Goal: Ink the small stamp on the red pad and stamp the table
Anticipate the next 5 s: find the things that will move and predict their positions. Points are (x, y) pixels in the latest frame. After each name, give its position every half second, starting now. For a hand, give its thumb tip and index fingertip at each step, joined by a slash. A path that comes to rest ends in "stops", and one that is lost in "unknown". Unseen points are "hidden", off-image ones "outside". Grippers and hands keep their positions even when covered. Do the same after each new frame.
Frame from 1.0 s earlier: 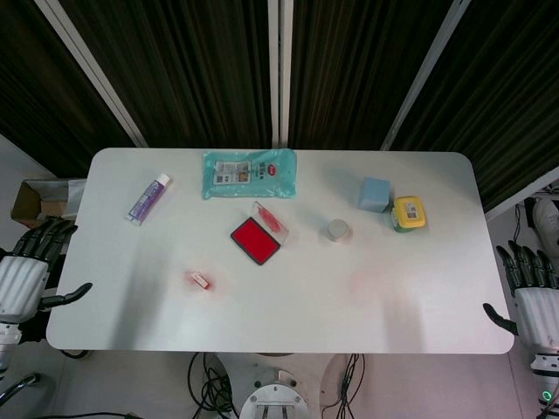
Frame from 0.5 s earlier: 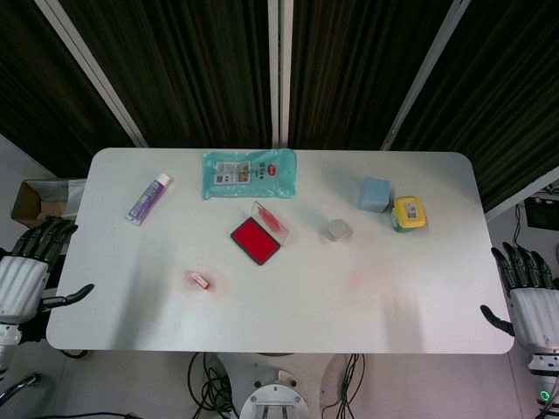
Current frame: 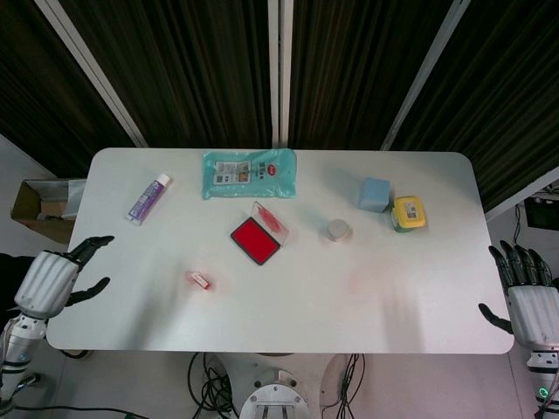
small white and red stamp: (200, 280) (200, 280) (200, 280) (200, 280) (200, 280) (201, 281) (201, 280) (204, 275) (222, 255) (259, 236) (260, 237)
left robot hand: (109, 279)/(114, 237) (159, 288)/(179, 254) (186, 297)/(208, 267) (195, 292)/(212, 271) (198, 287)/(208, 274) (202, 285)/(209, 276) (202, 284)/(207, 277) (205, 280)/(208, 271) (225, 261)/(228, 249) (264, 241)/(266, 230) (265, 241)/(266, 230)
right robot hand: (480, 304)/(489, 246) (480, 307)/(490, 250) (480, 307)/(491, 249) (486, 307)/(496, 249) (486, 306)/(497, 249) (488, 306)/(499, 249) (490, 307)/(501, 250) (489, 307)/(499, 250) (487, 305)/(497, 248) (494, 309)/(507, 251) (498, 309)/(510, 251)

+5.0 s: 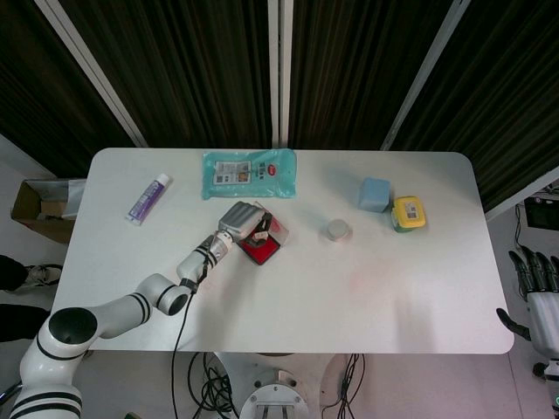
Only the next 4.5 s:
small white and red stamp: (260, 237) (259, 239) (254, 236) (232, 240) (206, 263) (195, 271) (196, 270) (197, 272) (197, 277) (198, 279)
left robot hand: (265, 241)/(266, 230) (264, 244)/(265, 232) (259, 240)/(259, 229) (236, 245)/(236, 233) (210, 267)/(210, 256) (199, 274)/(200, 264) (197, 272)/(204, 262) (196, 273)/(208, 258) stops
right robot hand: (498, 309)/(510, 251) (491, 312)/(500, 256) (491, 313)/(501, 255) (490, 310)/(500, 253) (484, 311)/(493, 254) stops

